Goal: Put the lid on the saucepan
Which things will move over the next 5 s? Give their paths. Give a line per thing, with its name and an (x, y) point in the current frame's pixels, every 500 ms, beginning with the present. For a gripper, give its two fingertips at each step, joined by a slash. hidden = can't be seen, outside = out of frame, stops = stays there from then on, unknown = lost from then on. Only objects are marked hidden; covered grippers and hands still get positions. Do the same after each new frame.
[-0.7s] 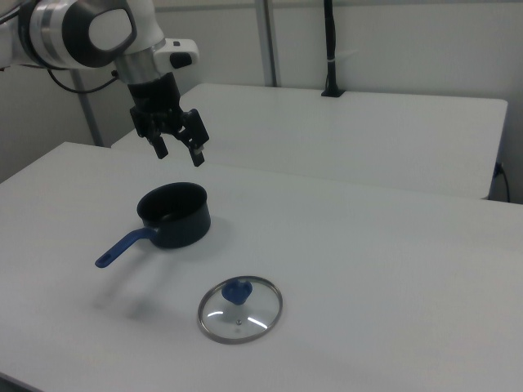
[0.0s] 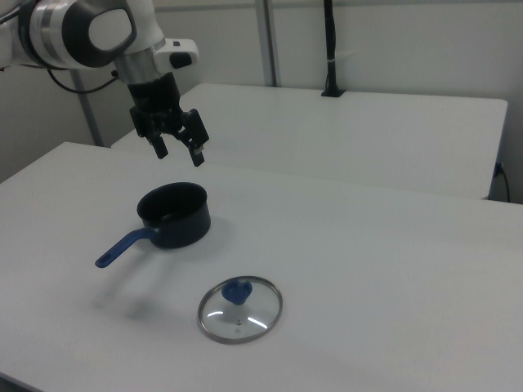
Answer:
glass lid with blue knob: (240, 309) (240, 309) (240, 309) (240, 309) (240, 309) (236, 283) (230, 252) (225, 220) (193, 201) (178, 198) (172, 199)
gripper: (199, 163)/(166, 157) (199, 163)/(166, 157) (206, 170)/(169, 165) (230, 232)/(190, 228) (245, 286)/(208, 281) (252, 295)/(220, 290) (250, 297)/(224, 294) (242, 229)/(218, 225) (190, 184)/(178, 176) (176, 190)/(167, 181) (168, 194)/(159, 186)

